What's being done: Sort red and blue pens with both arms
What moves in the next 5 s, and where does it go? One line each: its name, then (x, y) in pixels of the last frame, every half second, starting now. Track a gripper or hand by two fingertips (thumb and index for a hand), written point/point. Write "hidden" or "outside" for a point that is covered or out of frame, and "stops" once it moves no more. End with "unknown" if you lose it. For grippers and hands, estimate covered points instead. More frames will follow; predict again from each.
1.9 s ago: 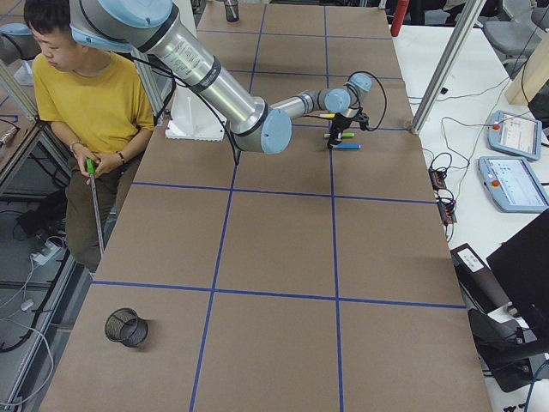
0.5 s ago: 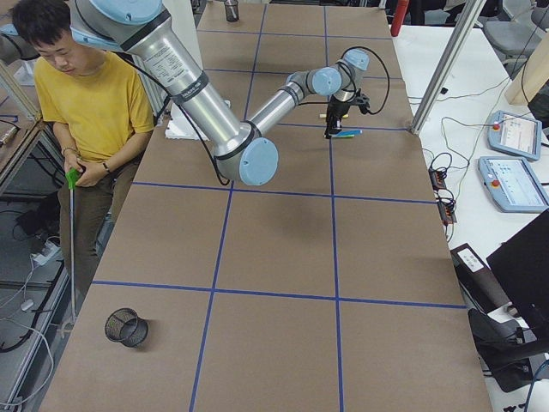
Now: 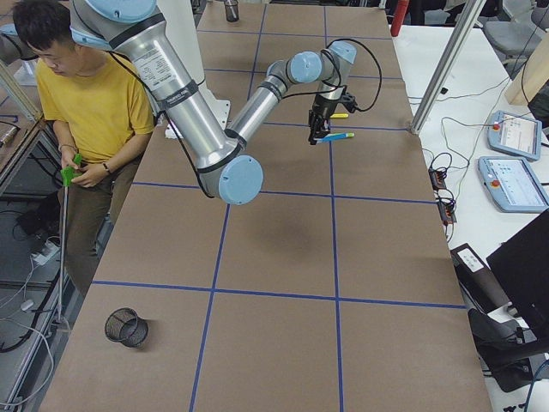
blue pen: (331, 138) (312, 158) (290, 179) (264, 201) (239, 227) (214, 254) (188, 282) (166, 295) (149, 302) (139, 309) (131, 322)
reacher tool with green handle: (63, 245) (63, 245) (64, 247) (66, 254) (65, 254) (63, 253) (61, 251) (83, 228) (103, 207) (113, 198) (119, 195)
hand on the left: (78, 167)/(69, 173) (79, 167)/(70, 174) (79, 167)/(70, 174) outside outside outside outside outside (88, 141)/(82, 150) (92, 140)/(88, 154) (95, 140)/(93, 155)
hand on the right: (79, 169)/(71, 180) (79, 171)/(72, 181) (80, 173)/(73, 182) outside outside outside (84, 176)/(79, 182) (86, 177)/(81, 183) (87, 179)/(83, 184) outside (93, 174)/(89, 183)
robot's right gripper: (310, 143)/(312, 145) (292, 162)/(294, 164) (269, 184)/(271, 187) (239, 207)/(242, 209) (216, 242)/(220, 245) (189, 271)/(193, 273) (159, 291)/(163, 294) (134, 304)/(138, 308) (115, 301)/(118, 305) (104, 305)/(107, 310) (97, 326)/(98, 332)

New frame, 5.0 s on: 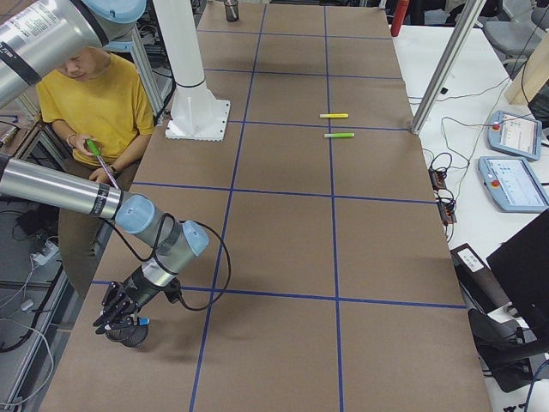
blue pen: (130, 323) (115, 321) (109, 319) (108, 317) (108, 319) (108, 320) (111, 322) (115, 324) (119, 326) stops
robot's right gripper: (96, 326)/(98, 332) (77, 326)/(78, 332) (71, 319)/(72, 325) (72, 319)/(73, 325) (73, 320)/(74, 326) (71, 322)/(72, 328) (71, 322)/(72, 328) (72, 315)/(75, 334) (90, 302)/(98, 334) (162, 279)/(172, 308) (216, 256)/(231, 284)

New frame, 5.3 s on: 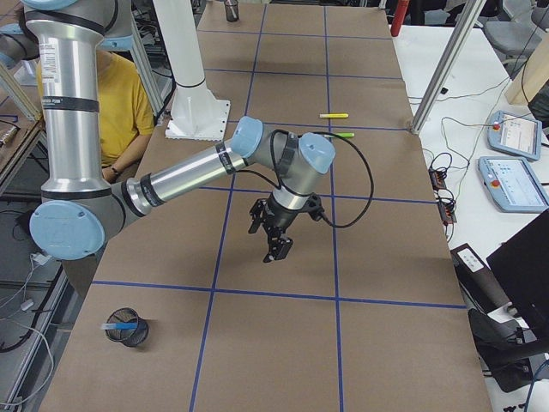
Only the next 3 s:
robot's right gripper: (251, 235)/(265, 262) (316, 227)/(326, 253) (329, 254)/(337, 282) (300, 264)/(305, 292) (285, 265)/(290, 293) stops

